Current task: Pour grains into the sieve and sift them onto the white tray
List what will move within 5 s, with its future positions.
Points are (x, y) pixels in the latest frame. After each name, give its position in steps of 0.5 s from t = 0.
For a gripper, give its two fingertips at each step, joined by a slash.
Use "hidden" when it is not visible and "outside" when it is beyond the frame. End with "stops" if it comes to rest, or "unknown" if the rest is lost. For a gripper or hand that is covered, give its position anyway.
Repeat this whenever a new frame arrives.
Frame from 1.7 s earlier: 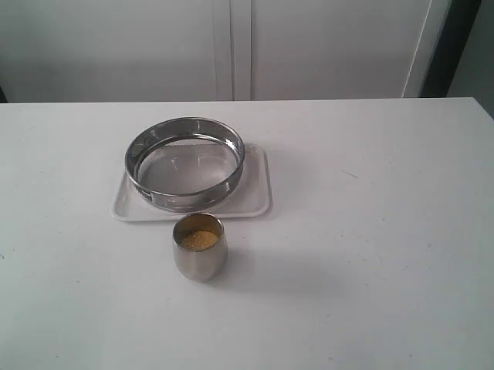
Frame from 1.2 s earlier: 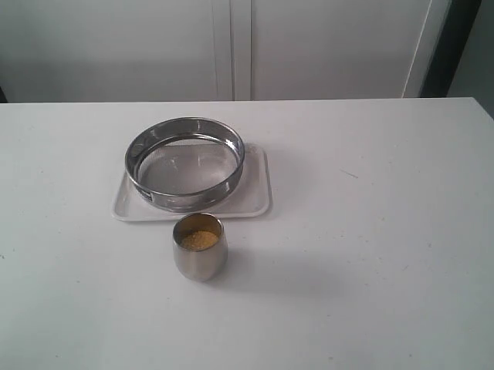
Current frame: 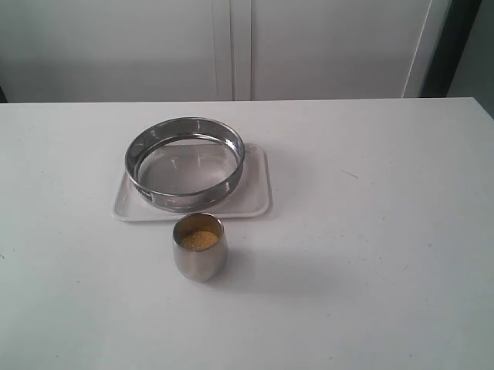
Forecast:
robot's right gripper: outside outside outside outside (367, 182)/(367, 182) (316, 236)/(316, 236) (287, 247)/(289, 243) (224, 269)/(253, 210) (196, 270)/(226, 214) (177, 273)/(208, 218) (164, 274)/(196, 220)

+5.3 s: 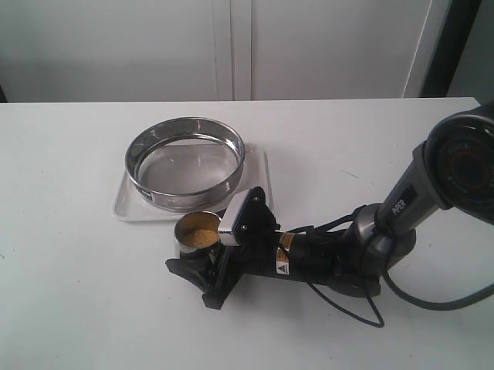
small steel cup: (201, 244) (201, 244) (201, 221) (208, 177) (224, 130) (226, 118) (225, 115) (224, 111) hidden hidden hidden
robot's right gripper: (170, 264)/(194, 225) (170, 264)/(194, 225) (165, 238)/(193, 202) (175, 185)/(210, 158) (191, 134)/(232, 121) (202, 94)/(245, 80) (201, 110)/(238, 86) (205, 124)/(233, 89) (208, 128)/(225, 87) (208, 129)/(217, 85) (214, 134)/(215, 91)

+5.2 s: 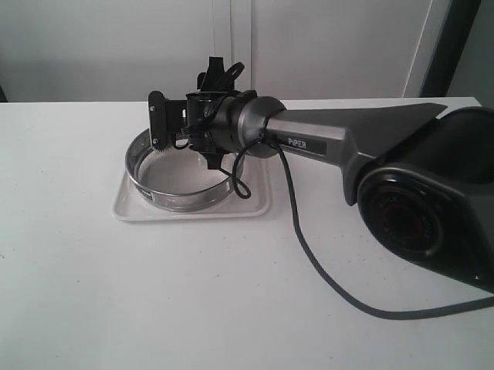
small steel cup: hidden hidden (227, 107) (224, 99) (218, 103) (214, 112) (213, 111) (213, 109) (212, 107) (208, 106) (204, 105)
robot's right gripper: (214, 132)/(215, 89) (225, 129)/(222, 86) (233, 127)/(231, 82) (226, 113)/(220, 68) (218, 103)/(206, 58) (220, 124)/(205, 83) (220, 123)/(195, 86) (224, 120)/(200, 82) (223, 118)/(195, 81) (223, 114)/(190, 80) (218, 115)/(187, 80)

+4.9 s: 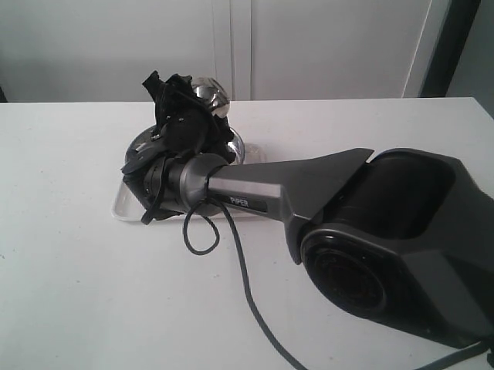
small steel cup: (205, 105) (204, 107) (200, 113) (189, 111) (188, 110) (188, 108) (186, 108) (184, 109) (187, 113) hidden hidden
robot's right gripper: (218, 115)/(186, 81) (219, 119)/(190, 83) (212, 122)/(184, 85) (195, 127)/(170, 88) (198, 123)/(173, 83) (198, 121)/(173, 81) (192, 122)/(167, 82) (195, 124)/(171, 82) (194, 130)/(188, 82) (174, 141)/(182, 91) (161, 126)/(188, 81)

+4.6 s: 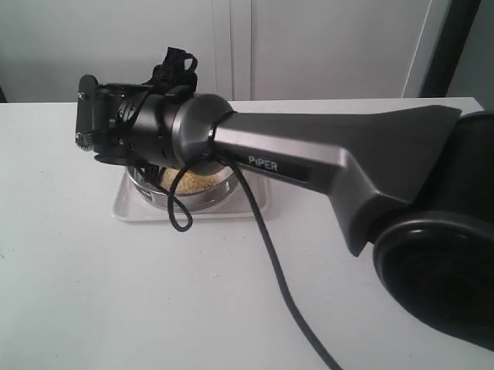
small steel cup: hidden hidden (204, 107) (213, 110) (210, 116) (227, 109) (272, 104) (319, 106) (340, 114) (341, 134) (338, 150)
robot's right gripper: (169, 139)/(179, 89) (163, 123)/(192, 80) (175, 120)/(212, 84) (189, 117)/(232, 89) (179, 125)/(223, 102) (187, 118)/(233, 100) (243, 101)/(290, 96) (285, 100)/(329, 103) (308, 96)/(353, 100) (309, 128)/(352, 132) (307, 147)/(349, 150)

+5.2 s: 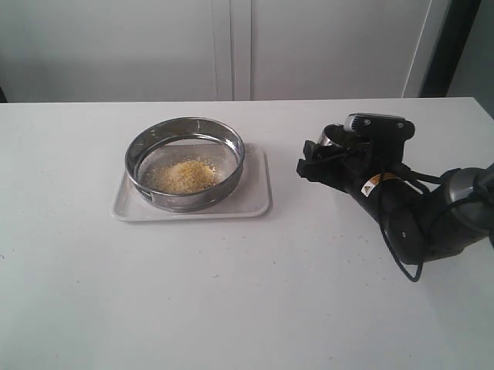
small steel cup: (337, 154) (333, 161) (337, 165) stops
robot's right gripper: (307, 148)/(349, 149) (304, 158)/(346, 154) (313, 166)/(355, 165) (308, 160)/(349, 159) (312, 160)/(352, 160) (311, 163)/(358, 163) (312, 158)/(360, 157) (311, 152)/(362, 151) (309, 118)/(367, 114) (309, 98)/(369, 95) (308, 98)/(368, 94)

